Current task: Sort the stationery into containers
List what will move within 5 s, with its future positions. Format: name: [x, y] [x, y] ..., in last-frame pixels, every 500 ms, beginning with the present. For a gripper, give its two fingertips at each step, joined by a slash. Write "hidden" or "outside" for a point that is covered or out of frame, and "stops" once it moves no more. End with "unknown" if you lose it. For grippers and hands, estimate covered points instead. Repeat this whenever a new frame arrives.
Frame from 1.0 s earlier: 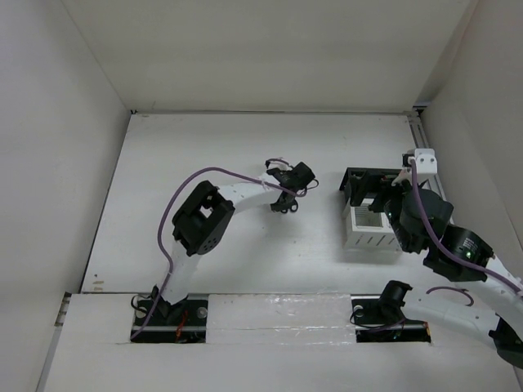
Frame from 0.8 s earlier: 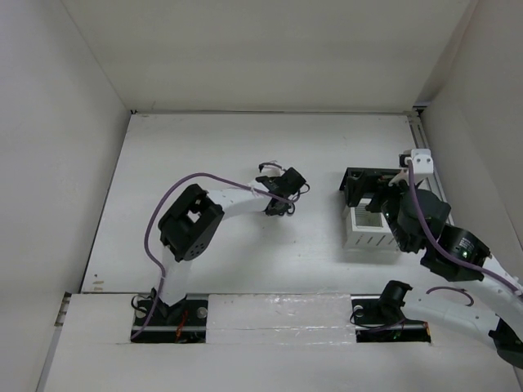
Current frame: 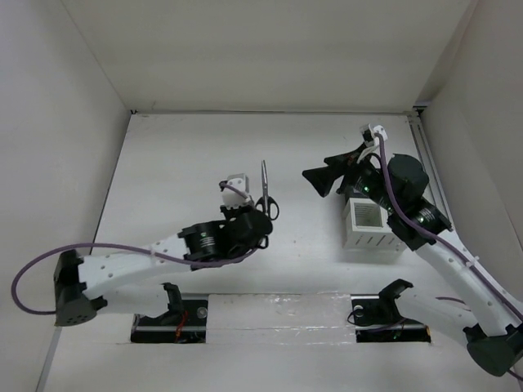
black-handled scissors: [266, 194] [257, 186] [259, 186] [271, 182] [321, 173] [372, 190] [381, 204] [383, 207] [377, 216] [375, 222] [374, 223]
robot's left gripper: [254, 210]/[255, 210] [245, 202]/[246, 202] [247, 201]/[248, 201] [248, 203]/[249, 203] [222, 202]/[256, 197] [194, 212]/[229, 206] [196, 212]/[231, 207] [196, 212]/[231, 207] [196, 212]/[231, 207] [192, 213]/[227, 207] [182, 208]/[216, 196]
robot's right gripper: [303, 171]/[323, 159] [269, 186]/[284, 172] [254, 178]/[266, 168] [248, 170]/[248, 170] [322, 142]/[322, 142] [379, 169]/[379, 169] [384, 180]/[384, 180] [394, 183]/[394, 183] [387, 182]/[393, 185] [374, 164]/[403, 175] [270, 188]/[299, 174]

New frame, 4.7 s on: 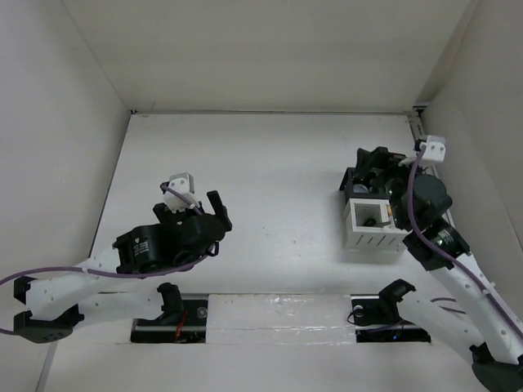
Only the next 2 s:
robot's left gripper: [189, 214]/[224, 207] [178, 207]/[212, 195] [174, 219]/[204, 208] [169, 220]/[196, 208] [167, 221]/[193, 209]
robot's right gripper: [358, 149]/[390, 153] [244, 226]/[270, 204] [255, 245]/[278, 223] [257, 246]/[280, 223] [257, 242]/[281, 221]

